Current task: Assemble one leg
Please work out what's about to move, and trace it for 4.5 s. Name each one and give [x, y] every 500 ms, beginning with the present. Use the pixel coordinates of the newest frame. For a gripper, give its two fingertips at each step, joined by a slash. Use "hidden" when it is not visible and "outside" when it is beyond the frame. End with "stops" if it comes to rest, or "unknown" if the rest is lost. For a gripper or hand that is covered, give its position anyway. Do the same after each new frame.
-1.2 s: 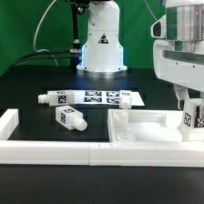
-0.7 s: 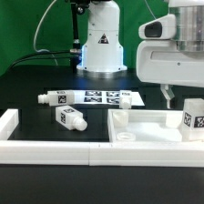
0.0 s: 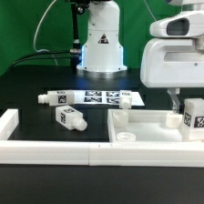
gripper: [182, 113]/outside [189, 112]/outside [189, 113]/[202, 117] [190, 113]/[202, 117] [176, 113]/outside [183, 110]/outside [190, 112]/outside [187, 111]/outside [189, 110]/[199, 115] [193, 110]/[193, 115]

